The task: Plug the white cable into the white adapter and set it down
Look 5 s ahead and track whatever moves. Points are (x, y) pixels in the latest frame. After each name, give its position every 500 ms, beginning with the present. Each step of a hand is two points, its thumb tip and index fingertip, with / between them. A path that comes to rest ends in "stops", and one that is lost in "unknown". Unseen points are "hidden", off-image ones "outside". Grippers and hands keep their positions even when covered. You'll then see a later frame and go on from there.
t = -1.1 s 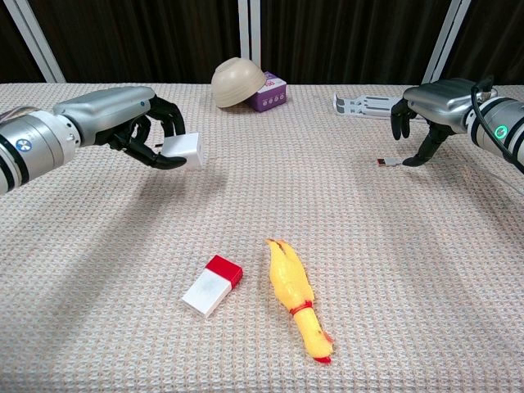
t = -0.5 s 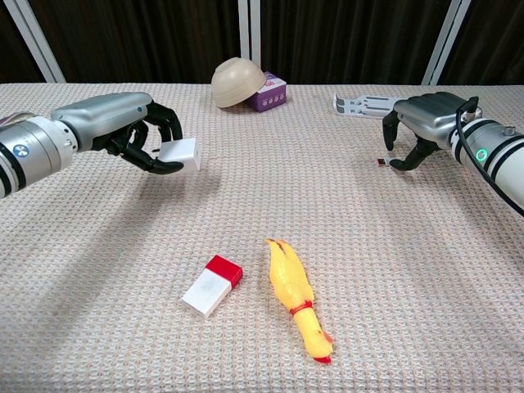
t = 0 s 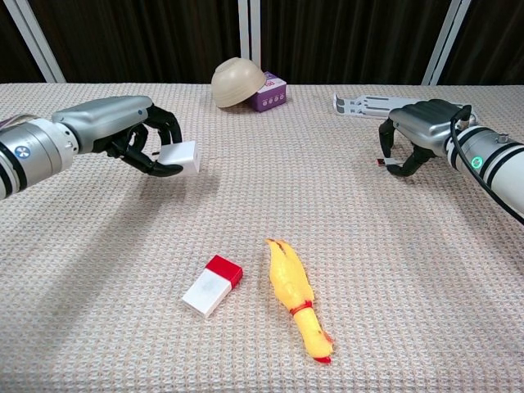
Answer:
white power adapter: (178, 158) (179, 159) (177, 157) (174, 153) (185, 117) (206, 95) (219, 90) (227, 91) (228, 94) (229, 97) (230, 103)
white USB cable: (455, 163) (455, 163) (456, 158) (458, 151) (456, 136) (434, 141) (403, 148) (393, 154) (385, 158) (382, 160) (380, 161)
left robot hand: (181, 169)/(178, 142) (182, 169)/(178, 143) (180, 167)/(176, 141) (177, 162)/(174, 137) (189, 125)/(183, 100) (211, 101)/(202, 77) (226, 96)/(216, 72) (234, 98)/(224, 73) (235, 101)/(224, 76) (236, 104)/(225, 80) (237, 110)/(226, 85)
right robot hand: (388, 167)/(387, 156) (389, 167)/(388, 156) (388, 157)/(386, 148) (386, 142)/(383, 133) (363, 114)/(360, 103) (321, 96)/(318, 84) (286, 93)/(283, 81) (272, 92)/(269, 80) (265, 96)/(262, 85) (261, 100)/(258, 89) (258, 104)/(255, 93)

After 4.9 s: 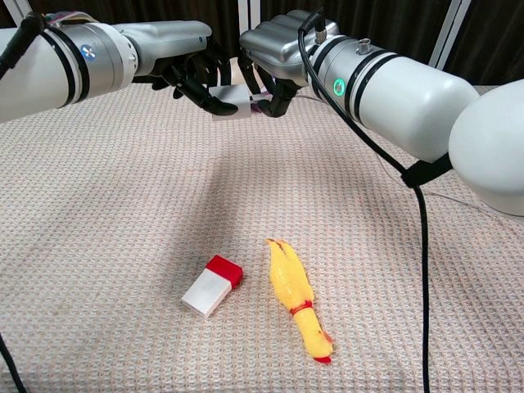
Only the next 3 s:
white power adapter: (229, 102) (232, 106) (234, 109) (225, 113) (211, 138) (199, 161) (200, 159)
white USB cable: (380, 161) (380, 161) (381, 162) (374, 169) (373, 187) (375, 201) (373, 199)
left robot hand: (237, 109)/(226, 84) (240, 112)/(227, 89) (242, 114)/(228, 93) (233, 119)/(220, 96) (217, 146)/(210, 121) (156, 148)/(157, 107) (88, 107)/(88, 49)
right robot hand: (259, 104)/(255, 93) (255, 106)/(254, 96) (256, 109)/(251, 97) (264, 130)/(239, 78) (309, 123)/(279, 31) (368, 97)/(360, 0) outside

